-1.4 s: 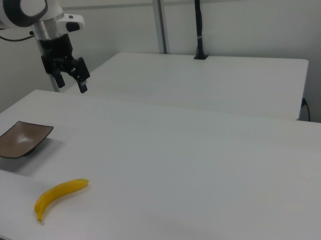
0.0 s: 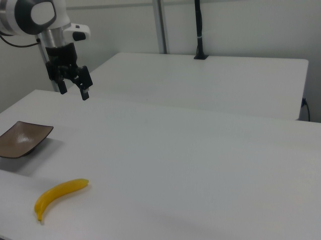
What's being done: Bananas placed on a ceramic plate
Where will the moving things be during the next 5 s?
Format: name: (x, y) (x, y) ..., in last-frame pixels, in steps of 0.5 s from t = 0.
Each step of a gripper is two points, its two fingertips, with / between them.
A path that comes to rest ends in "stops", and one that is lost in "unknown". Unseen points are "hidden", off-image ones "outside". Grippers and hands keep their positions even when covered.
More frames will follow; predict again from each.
yellow banana: (57, 193) (57, 193) (57, 193) (57, 193) (57, 193) (57, 193) (57, 193) (57, 190) (58, 179) (59, 169) (56, 144)
gripper: (86, 99)/(66, 94) (59, 106)/(38, 100) (39, 133)/(17, 126) (44, 157)/(24, 148) (49, 174)/(32, 165) (55, 185)/(39, 175) (59, 191)/(43, 182) (60, 193)/(46, 186) (59, 195)/(51, 191) (60, 188)/(53, 185) (60, 150)/(53, 147)

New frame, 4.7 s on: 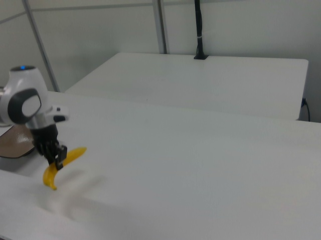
yellow banana: (60, 164) (54, 128) (39, 119) (31, 121) (26, 126) (22, 130) (21, 134) (21, 137) (22, 140) stops
gripper: (60, 170)/(54, 168) (56, 130)/(49, 128) (41, 121)/(34, 118) (25, 128)/(19, 125) (23, 133)/(19, 130) (20, 135)/(16, 131) (21, 136)/(17, 132) (21, 137)/(15, 132) (20, 138)/(9, 128) (22, 128)/(10, 119) (42, 106)/(31, 100)

